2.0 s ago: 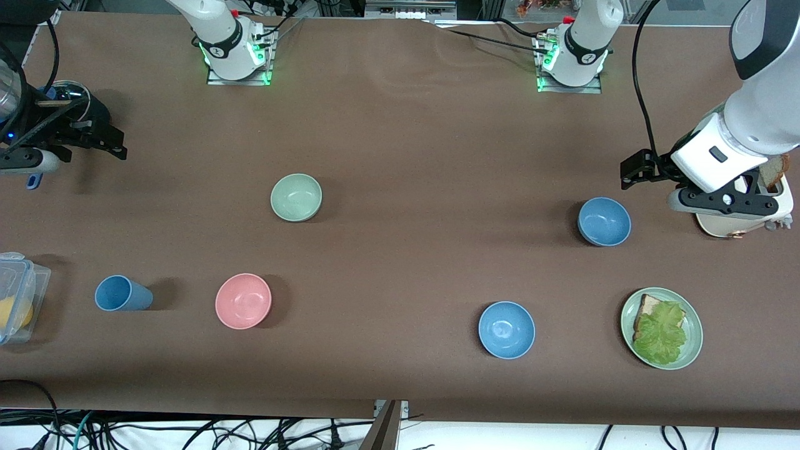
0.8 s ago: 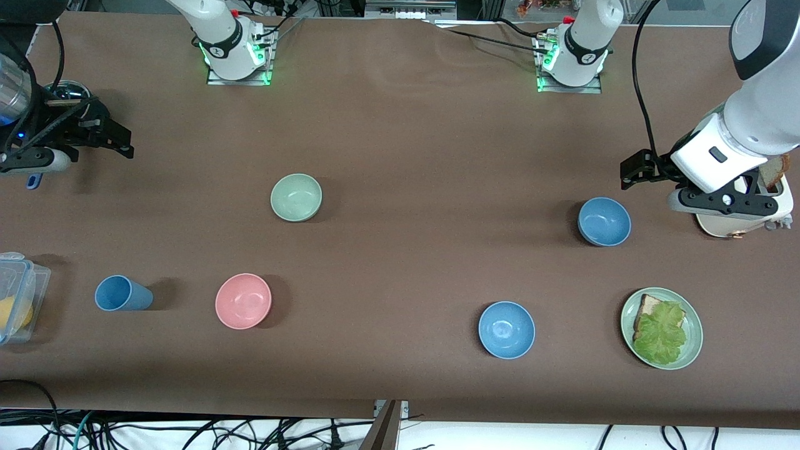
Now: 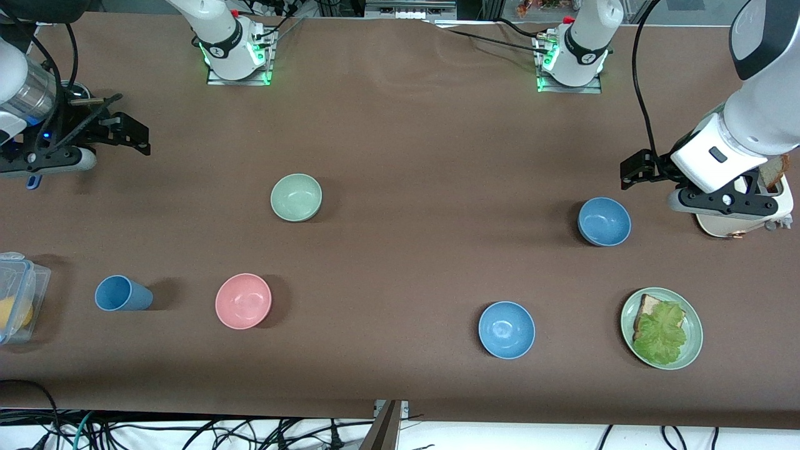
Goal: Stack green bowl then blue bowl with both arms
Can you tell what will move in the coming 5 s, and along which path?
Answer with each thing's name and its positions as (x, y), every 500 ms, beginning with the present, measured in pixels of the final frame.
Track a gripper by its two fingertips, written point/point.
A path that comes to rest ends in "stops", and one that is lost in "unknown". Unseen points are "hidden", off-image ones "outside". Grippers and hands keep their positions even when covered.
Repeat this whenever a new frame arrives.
green bowl: (296, 198) (296, 198) (296, 198) (296, 198) (296, 198) (296, 198) (331, 201) (398, 200) (417, 204) stops
robot's left gripper: (624, 185)/(674, 191) (623, 186)/(673, 192) (612, 206)/(658, 211) (616, 215)/(659, 217) (606, 240)/(646, 241) (593, 251)/(632, 253) (586, 249)/(624, 252) (568, 236)/(603, 239) (565, 217)/(599, 221) (564, 215)/(589, 218) (576, 217)/(578, 217)
robot's right gripper: (97, 156)/(146, 151) (120, 163)/(165, 158) (198, 187)/(235, 186) (240, 201)/(273, 201) (250, 199)/(280, 199) (267, 200)/(280, 201) (300, 201)/(302, 201) (381, 193)/(383, 193) (393, 200)/(399, 202) (348, 209)/(379, 219) (221, 197)/(263, 203)

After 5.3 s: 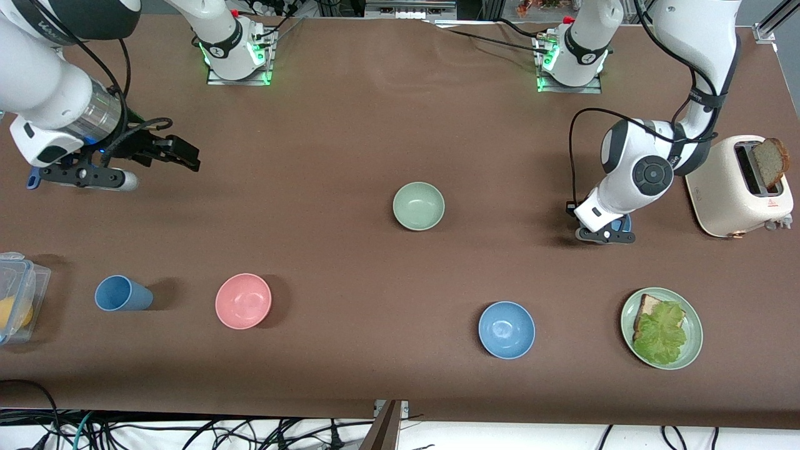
blue bowl: (604, 221) (604, 221) (560, 219) (500, 215) (472, 209) (444, 204) (427, 202) (422, 204) stops
robot's left gripper: (578, 217)/(580, 217) (577, 219)/(579, 219) (527, 217)/(529, 218) (461, 210)/(463, 210) (431, 209)/(433, 209) (410, 199)/(412, 199) (398, 198)/(400, 198) (395, 197)/(399, 198) (384, 197)/(407, 198) (396, 213)/(435, 212) (510, 234)/(556, 236)
robot's right gripper: (153, 163)/(196, 168) (128, 166)/(175, 170) (115, 169)/(164, 172) (119, 172)/(167, 175) (118, 173)/(165, 176) (120, 174)/(167, 178) (120, 175)/(167, 178) (120, 175)/(167, 178) (122, 178)/(168, 181) (117, 177)/(165, 180) (110, 170)/(159, 173)

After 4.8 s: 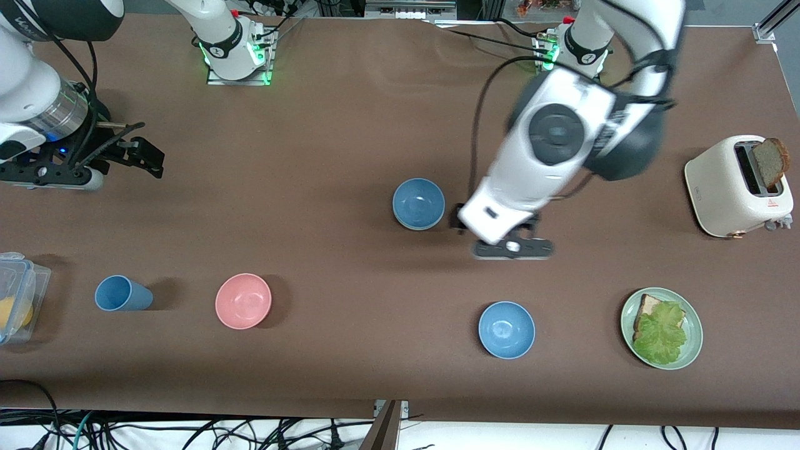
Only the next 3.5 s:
robot's left gripper: (459, 229)/(503, 229) (581, 228)/(628, 229) (650, 210)/(695, 204) (665, 204)/(709, 198) (665, 202)/(710, 198) (659, 209)/(704, 207) stops

